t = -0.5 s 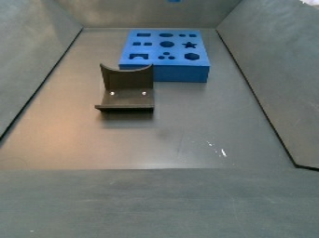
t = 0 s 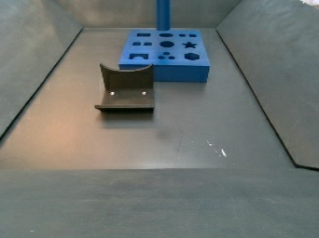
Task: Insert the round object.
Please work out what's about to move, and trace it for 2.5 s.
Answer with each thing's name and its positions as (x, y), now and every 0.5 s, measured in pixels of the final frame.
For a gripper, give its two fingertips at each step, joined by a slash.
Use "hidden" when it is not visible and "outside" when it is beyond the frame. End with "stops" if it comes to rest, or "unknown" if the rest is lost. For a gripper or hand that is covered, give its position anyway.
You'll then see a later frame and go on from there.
blue round peg: (163, 14) (165, 19) (166, 21) (169, 23) (172, 25) (170, 30)
robot gripper: outside outside outside (161, 1)/(179, 2) (164, 12)/(182, 13) (162, 22)/(179, 23)

